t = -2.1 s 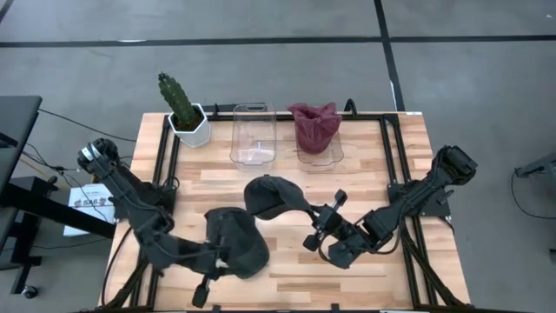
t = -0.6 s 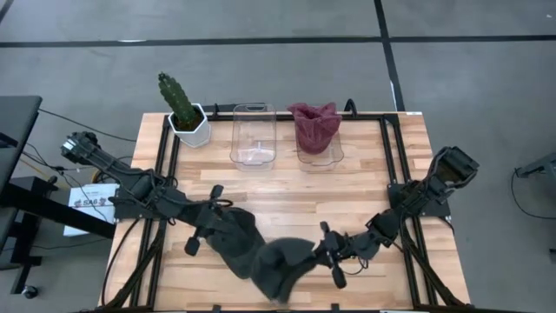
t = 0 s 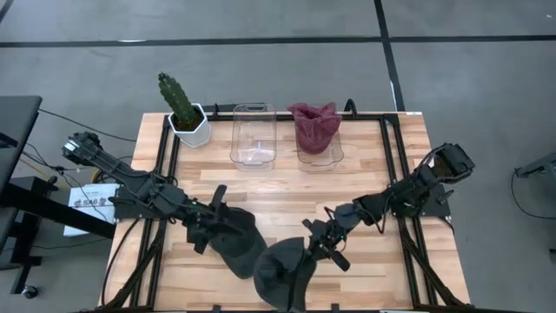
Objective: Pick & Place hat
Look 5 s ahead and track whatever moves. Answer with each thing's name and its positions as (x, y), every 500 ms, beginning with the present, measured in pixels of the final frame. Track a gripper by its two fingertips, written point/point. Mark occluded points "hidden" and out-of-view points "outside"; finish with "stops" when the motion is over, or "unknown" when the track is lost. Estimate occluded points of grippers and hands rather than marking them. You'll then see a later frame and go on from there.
dark grey baseball cap: (284, 275) (288, 276) (288, 276) (287, 274) (286, 271) (283, 270) (269, 260) (250, 210) (230, 160) (234, 139) (259, 148)
robot's left gripper: (244, 228)/(241, 234) (266, 235)/(264, 238) (265, 251)/(263, 252) (263, 256)/(262, 257) (267, 261)/(265, 261) (268, 255)/(268, 255) (258, 256)/(258, 256) (257, 255)/(257, 255) (239, 169)/(239, 170) (207, 104)/(208, 105) (250, 139)/(250, 140)
robot's right gripper: (303, 265)/(303, 265) (306, 268)/(306, 268) (308, 270)/(308, 270) (305, 266)/(305, 265) (303, 262)/(303, 262) (303, 262)/(303, 262) (298, 257)/(296, 254) (301, 259)/(296, 250) (298, 235)/(299, 233) (307, 227)/(307, 227) (313, 237)/(313, 237)

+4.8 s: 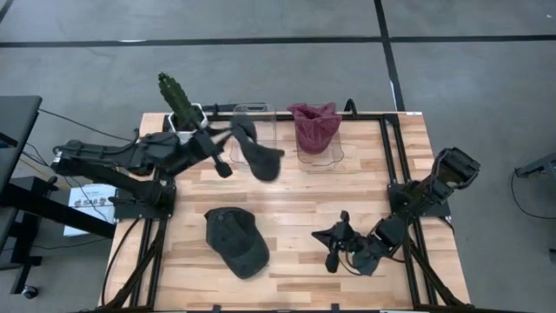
dark grey baseball cap: (257, 151) (261, 144) (264, 135) (252, 120) (254, 121) (256, 119) stops
robot's left gripper: (238, 127)/(238, 127) (247, 119)/(247, 119) (249, 110)/(249, 111) (238, 101)/(238, 101) (237, 101)/(237, 102) (241, 102)/(243, 105) (242, 98)/(245, 103) (243, 101)/(247, 108) (244, 171)/(241, 180) (225, 226)/(218, 235) (194, 273)/(186, 279)
robot's right gripper: (312, 234)/(312, 234) (310, 238)/(310, 238) (304, 233)/(304, 233) (304, 236)/(304, 236) (303, 240)/(303, 240) (304, 241)/(304, 241) (304, 241)/(304, 241) (304, 241)/(304, 240) (298, 244)/(298, 244) (294, 254)/(294, 254) (290, 258)/(290, 258)

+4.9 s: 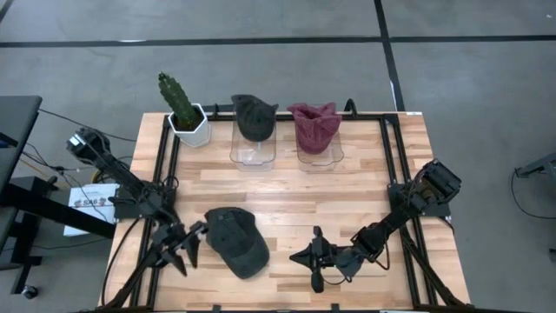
dark grey baseball cap: (237, 242) (237, 242) (237, 242) (237, 242) (237, 242) (237, 242) (237, 242) (242, 246) (250, 254) (253, 257) (252, 248)
robot's left gripper: (195, 268)/(187, 275) (229, 215)/(228, 224) (230, 234)/(228, 240) (232, 227)/(232, 233) (232, 220)/(232, 226) (229, 203)/(230, 208) (215, 201)/(216, 205) (211, 215)/(212, 218) (225, 221)/(226, 224) (233, 228)/(233, 231) (236, 228)/(236, 231)
robot's right gripper: (290, 258)/(290, 258) (288, 262)/(288, 262) (288, 264)/(288, 263) (288, 265)/(288, 263) (288, 265)/(288, 263) (287, 261)/(287, 259) (290, 247)/(290, 245) (272, 232)/(272, 230) (269, 237)/(269, 237) (258, 262)/(257, 259) (251, 250)/(251, 248)

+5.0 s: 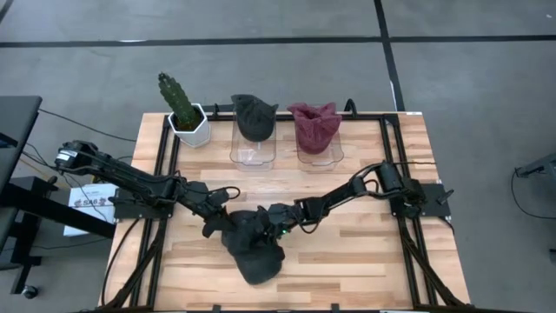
dark grey baseball cap: (252, 248) (251, 246) (251, 236) (252, 227) (252, 226) (252, 226) (252, 226) (255, 219) (255, 218) (253, 226) (270, 207)
robot's left gripper: (236, 228)/(236, 231) (233, 227)/(233, 230) (237, 217)/(237, 220) (240, 204)/(241, 207) (237, 222)/(237, 226) (228, 244)/(227, 248) (229, 242)/(229, 246) (229, 243)/(229, 247) (229, 243)/(229, 247) (230, 242)/(230, 247) (242, 231)/(243, 235)
robot's right gripper: (251, 249)/(251, 247) (254, 257)/(253, 254) (278, 266)/(277, 263) (274, 260)/(273, 255) (268, 245)/(269, 237) (264, 230)/(266, 222) (262, 211)/(265, 202) (272, 197)/(274, 190) (266, 200)/(267, 195) (265, 207)/(265, 207) (270, 205)/(270, 205)

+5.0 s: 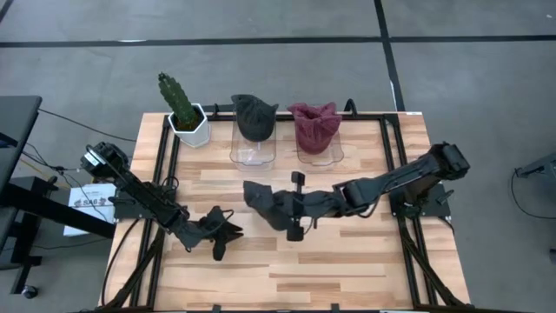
dark grey baseball cap: (269, 206) (273, 217) (275, 222) (274, 217) (272, 217) (267, 240) (264, 256) (266, 251) (269, 244) (269, 243) (267, 250)
robot's left gripper: (242, 231)/(242, 235) (249, 237)/(248, 242) (255, 223)/(254, 228) (258, 226)/(255, 231) (256, 233)/(255, 233) (248, 252)/(247, 252) (239, 264)/(238, 265) (241, 262)/(241, 262) (247, 252)/(247, 252) (248, 249)/(248, 250) (243, 257)/(243, 258)
robot's right gripper: (270, 205)/(270, 204) (276, 210)/(276, 210) (286, 213)/(286, 213) (285, 207)/(285, 207) (283, 203)/(283, 203) (292, 224)/(291, 221) (297, 184)/(297, 183) (277, 156)/(278, 156) (250, 199)/(250, 199) (253, 205)/(253, 205) (266, 171)/(266, 170)

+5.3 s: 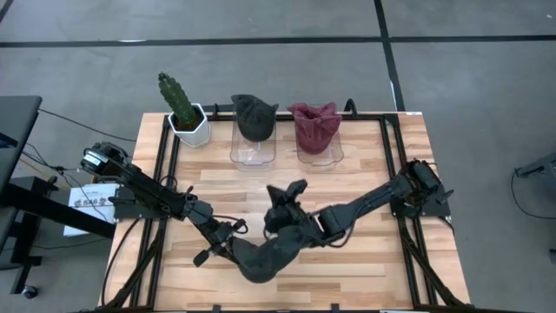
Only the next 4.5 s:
dark grey baseball cap: (266, 255) (267, 255) (265, 261) (264, 262) (263, 259) (261, 270) (255, 277) (255, 281) stops
robot's left gripper: (239, 263)/(239, 264) (240, 262)/(240, 263) (237, 268)/(236, 268) (237, 268)/(236, 268) (238, 267)/(237, 267) (234, 274)/(234, 275) (228, 283)/(228, 284) (233, 284)/(232, 285) (228, 290)/(228, 290) (228, 290)/(227, 291)
robot's right gripper: (269, 183)/(269, 183) (266, 196)/(266, 196) (269, 171)/(269, 171) (257, 200)/(257, 200) (275, 226)/(275, 226) (287, 260)/(287, 260) (288, 279)/(288, 279) (281, 281)/(281, 281) stops

